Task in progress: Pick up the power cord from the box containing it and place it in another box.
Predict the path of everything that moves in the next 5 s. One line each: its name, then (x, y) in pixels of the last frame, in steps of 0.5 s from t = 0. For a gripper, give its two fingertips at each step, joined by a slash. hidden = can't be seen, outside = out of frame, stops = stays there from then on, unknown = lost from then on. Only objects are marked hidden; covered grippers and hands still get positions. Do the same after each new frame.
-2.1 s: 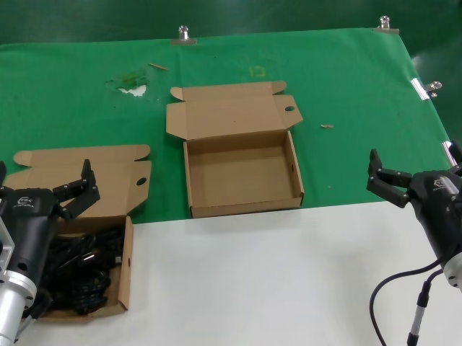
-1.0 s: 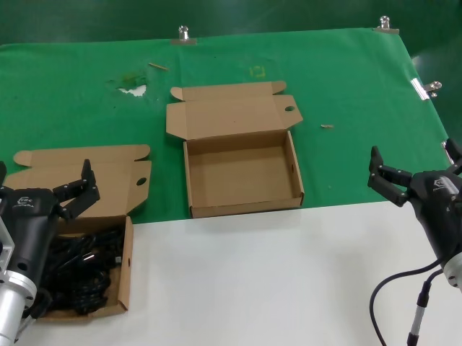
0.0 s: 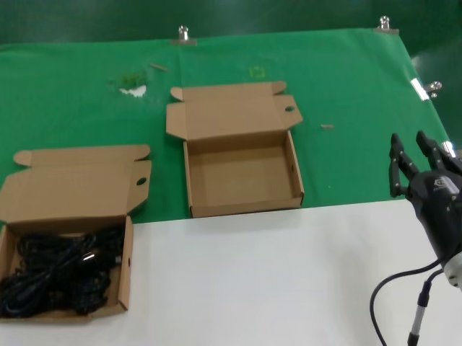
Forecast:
bundled black power cord: (46, 277) (46, 277) (46, 277) (46, 277) (46, 277) (46, 275) (49, 261) (60, 202) (145, 113) (238, 117) (279, 144)
left gripper: outside (0, 247)/(28, 281) (4, 241)/(56, 295) (15, 249)/(63, 293) (23, 258)/(63, 288) (33, 269)/(53, 281) (42, 256)/(52, 263) (55, 197)/(64, 203) (140, 107)/(151, 113) (231, 113)/(240, 120) (273, 140)/(280, 148)
right gripper: (395, 134)/(420, 131) (403, 133)/(411, 132) stops

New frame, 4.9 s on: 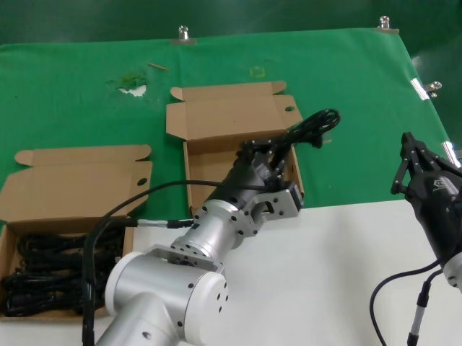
bundled black power cord: (285, 141) (256, 159) (237, 152) (221, 177) stops
left gripper: (278, 137)/(285, 145) (253, 153)/(259, 160) (231, 146)/(239, 152) (216, 142)/(244, 158) (189, 69)/(242, 99) (139, 25)/(221, 59) (112, 50)/(196, 78) (85, 77)/(171, 98) (59, 108)/(144, 121) (39, 131)/(125, 138) (24, 148)/(109, 151)
right gripper: (405, 133)/(409, 133) (405, 133)/(409, 133) (405, 133)/(409, 132) (405, 133)/(409, 132) (405, 133)/(409, 132) (405, 133)/(409, 132) (395, 134)/(415, 132) (383, 138)/(426, 134) (373, 146)/(439, 139) (368, 149)/(444, 142) (367, 151)/(445, 143)

